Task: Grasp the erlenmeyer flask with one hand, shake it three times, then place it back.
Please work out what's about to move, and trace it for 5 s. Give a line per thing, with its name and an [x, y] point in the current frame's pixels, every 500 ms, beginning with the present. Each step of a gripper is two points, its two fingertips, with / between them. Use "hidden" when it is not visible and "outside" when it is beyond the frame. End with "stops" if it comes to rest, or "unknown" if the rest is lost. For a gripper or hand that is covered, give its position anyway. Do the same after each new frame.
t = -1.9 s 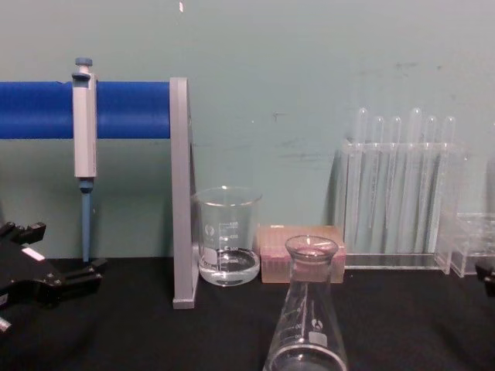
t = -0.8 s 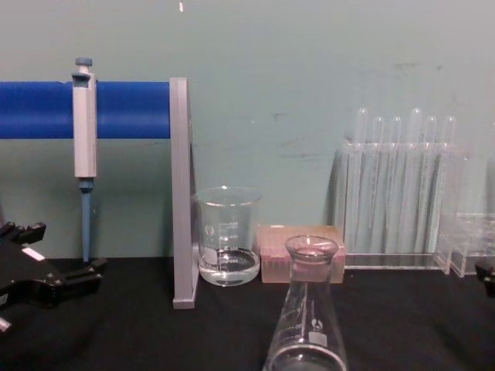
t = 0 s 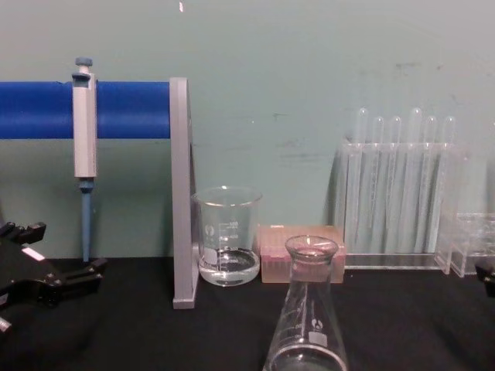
robot's right gripper: [484, 267]/outside [479, 256]/outside [450, 245]/outside [402, 255]/[448, 227] [356, 289]/[400, 255] [314, 294]/[359, 256] [285, 294]/[331, 256] [272, 291]/[318, 256] [268, 288]/[315, 254] [268, 288]/[314, 254] [273, 282]/[307, 257]

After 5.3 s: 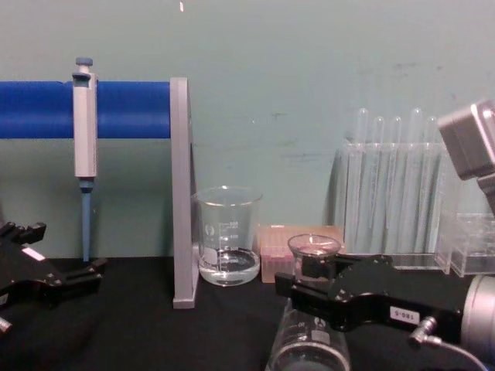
glass erlenmeyer flask: [309, 327] [312, 320] [318, 260] [328, 212] [337, 200] [340, 200] [316, 214] [282, 234] [250, 270] [242, 277] [270, 247]
robot's right gripper: [281, 277]/[302, 262] [283, 269]/[305, 254] [291, 199]/[314, 188] [306, 143]/[330, 134] [316, 139]/[340, 130] [317, 139]/[340, 130] [299, 148]/[322, 138] [252, 167]/[275, 153] [208, 199]/[231, 180] [197, 211]/[220, 190] [233, 181]/[256, 166]

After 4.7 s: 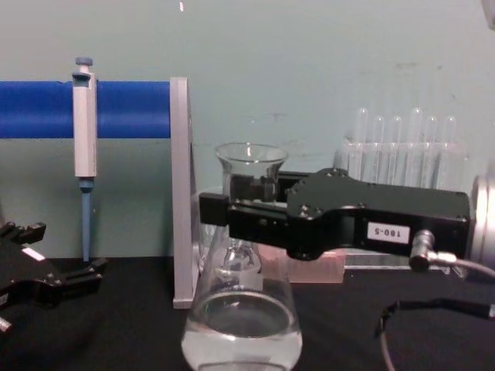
glass erlenmeyer flask: [244, 273] [288, 230] [341, 209] [383, 196] [400, 194] [378, 203] [329, 223] [283, 245] [253, 278] [246, 289] [275, 249]
robot's right gripper: [205, 202]/[228, 183] [256, 167]/[280, 154] [317, 151]/[341, 141] [363, 142]/[387, 134] [387, 141]/[411, 133] [357, 145]/[381, 137] [305, 157]/[328, 147] [250, 180]/[272, 165] [213, 210]/[236, 189] [203, 221]/[224, 197] [240, 184]/[262, 167]

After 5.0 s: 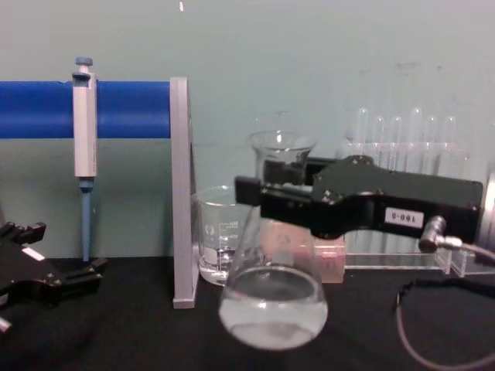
glass erlenmeyer flask: [275, 249] [333, 209] [388, 191] [409, 187] [384, 193] [342, 206] [329, 224] [324, 242] [319, 261] [319, 291] [315, 302]
robot's right gripper: [240, 184]/[262, 167] [308, 149]/[332, 138] [367, 135]/[391, 127] [393, 134]/[418, 127] [365, 137]/[390, 129] [315, 147]/[339, 138] [297, 157]/[320, 146] [295, 163]/[318, 152] [292, 196]/[315, 185] [291, 233]/[313, 220] [286, 247]/[308, 234]

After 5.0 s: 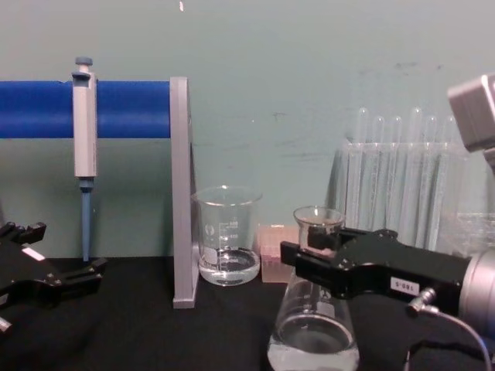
glass erlenmeyer flask: [315, 302] [312, 314] [309, 319] stops
robot's right gripper: [286, 247]/[308, 234] [282, 260]/[304, 246] [278, 266]/[300, 252] [277, 269]/[298, 255] [276, 271]/[299, 256] [266, 279]/[310, 250] [269, 279]/[315, 248] [314, 287]/[357, 253] [361, 289]/[400, 252] [386, 253]/[429, 224] [393, 196]/[448, 180]

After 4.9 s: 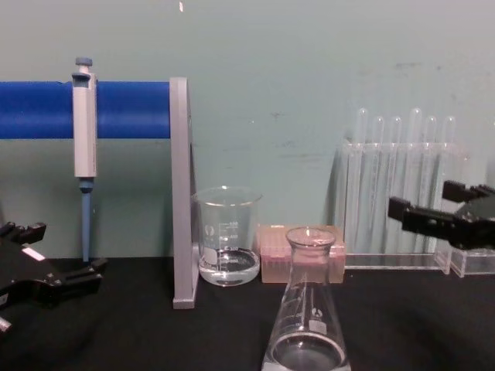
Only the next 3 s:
robot's right gripper: [394, 206]/[446, 188] [384, 192]/[444, 180] [372, 221]/[431, 210] [368, 257]/[426, 245] [369, 288]/[426, 274] stops

